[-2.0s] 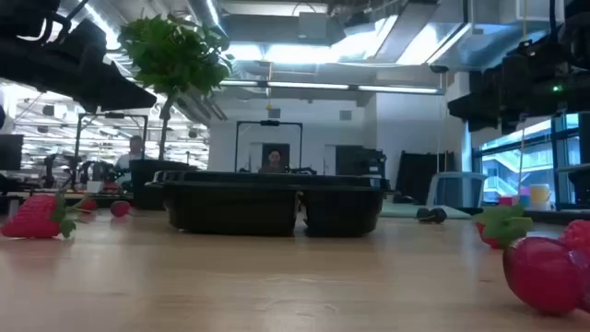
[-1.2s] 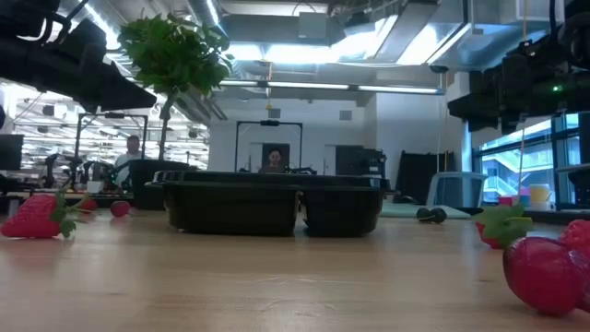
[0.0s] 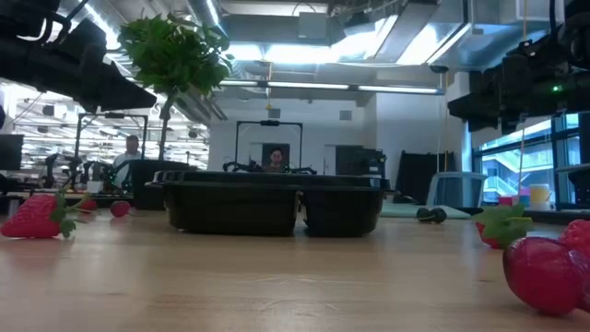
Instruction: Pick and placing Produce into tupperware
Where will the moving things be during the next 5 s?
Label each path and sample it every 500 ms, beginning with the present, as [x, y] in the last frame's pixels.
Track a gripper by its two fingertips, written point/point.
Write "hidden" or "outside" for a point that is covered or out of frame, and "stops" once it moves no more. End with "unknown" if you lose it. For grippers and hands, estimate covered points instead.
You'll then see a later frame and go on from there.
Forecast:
robot's right gripper: [448, 107]/[450, 113] [448, 107]/[450, 113] [448, 107]/[450, 113] [448, 107]/[450, 113] [448, 106]/[450, 112] [449, 92]/[448, 99] [449, 89]/[448, 102] [457, 90]/[447, 105] [446, 69]/[431, 84] [460, 103]/[433, 120] [504, 134]/[464, 149]

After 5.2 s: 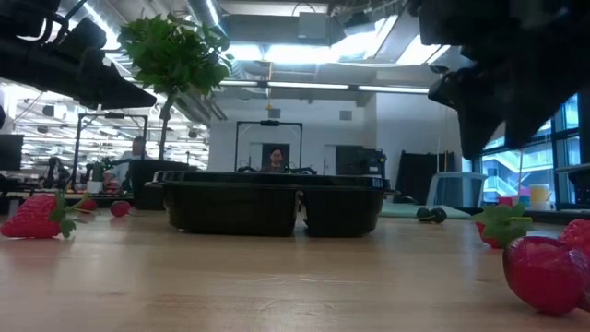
red strawberry with green leaves: [501, 227] [501, 227] [501, 227] [500, 227] [497, 226] [490, 221] [459, 182] [383, 111] [296, 79] hidden hidden
robot's right gripper: [513, 152]/[471, 162] [533, 216]/[480, 211] [529, 248]/[469, 235] [524, 257]/[477, 245] [511, 254]/[475, 244] [505, 253]/[472, 244] [478, 201]/[451, 196] [392, 115]/[375, 115] [285, 75]/[280, 76] [252, 144]/[247, 141] [254, 200]/[249, 193]

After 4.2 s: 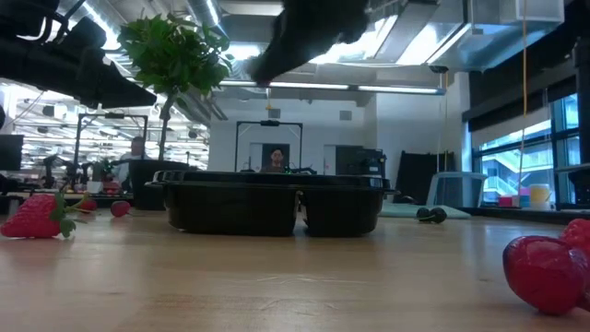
robot's right gripper: [256, 82]/[253, 82] [251, 169]/[246, 164] [255, 207]/[250, 200] [255, 207]/[249, 199] [297, 157]/[292, 156] [386, 122]/[380, 126] [425, 177]/[419, 177] [427, 192]/[430, 191] [427, 193]/[431, 193] [426, 193]/[431, 193] [428, 194]/[437, 194]

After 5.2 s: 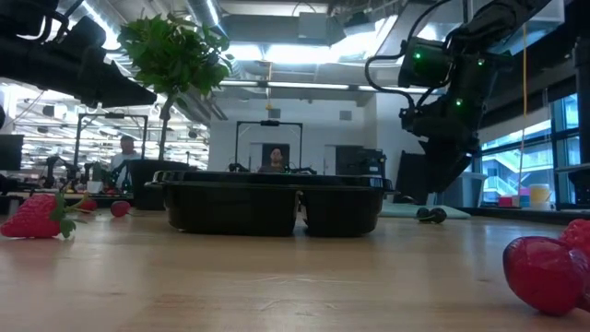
dark blueberry: [438, 215] [436, 215] [435, 215] [433, 215] [424, 207] [385, 159] [344, 115] [338, 174] hidden hidden hidden
dark blueberry: [423, 215] [422, 215] [422, 215] [421, 215] [419, 215] [408, 214] stops
robot's right gripper: [427, 194]/[437, 194] [429, 211]/[438, 209] [430, 226]/[437, 223] [432, 227]/[436, 225] [428, 224]/[433, 222] [373, 160]/[377, 163] [335, 108]/[337, 116] [338, 184]/[338, 187] [343, 212]/[343, 212] [341, 212]/[342, 212] [341, 206]/[343, 207]

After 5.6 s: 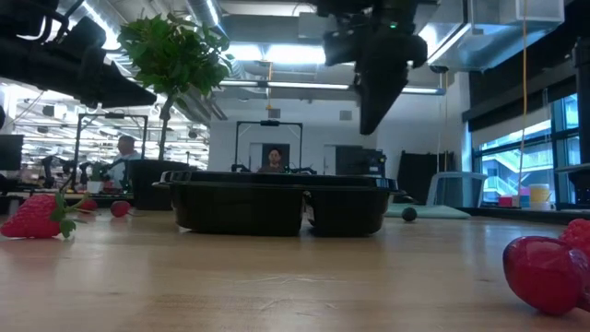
dark blueberry: [408, 214] [408, 214] [408, 214] [408, 214] [408, 214] [408, 214] [410, 214] [411, 214] [412, 214] [397, 201] [371, 179]
robot's right gripper: [368, 134]/[365, 135] [400, 171]/[393, 168] [406, 197]/[401, 193] [404, 197]/[398, 192] [403, 197]/[396, 191] [401, 200]/[395, 195] [410, 218]/[403, 212] [411, 218]/[405, 214] [415, 228]/[410, 223] [417, 228]/[414, 225] [384, 203]/[383, 201]

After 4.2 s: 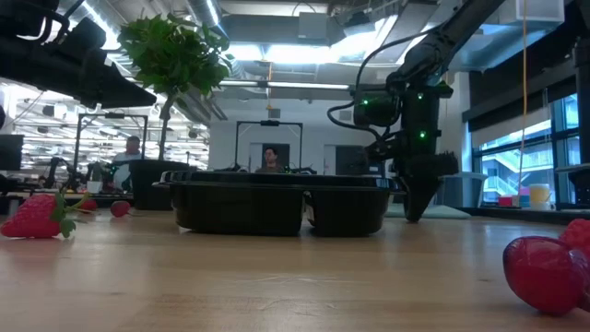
dark blueberry: [412, 214] [387, 192] [361, 170] [343, 153] [338, 145] [303, 74] [262, 79] [259, 142] [270, 150] hidden hidden
robot's right gripper: [417, 228]/[412, 225] [413, 224]/[411, 222] [360, 183]/[359, 182] [339, 163]/[338, 162] [336, 153]/[335, 155] [303, 54]/[295, 69] [256, 57]/[248, 67] [256, 150]/[252, 152] [275, 162]/[272, 163] [284, 185]/[281, 184] [284, 200]/[281, 199]

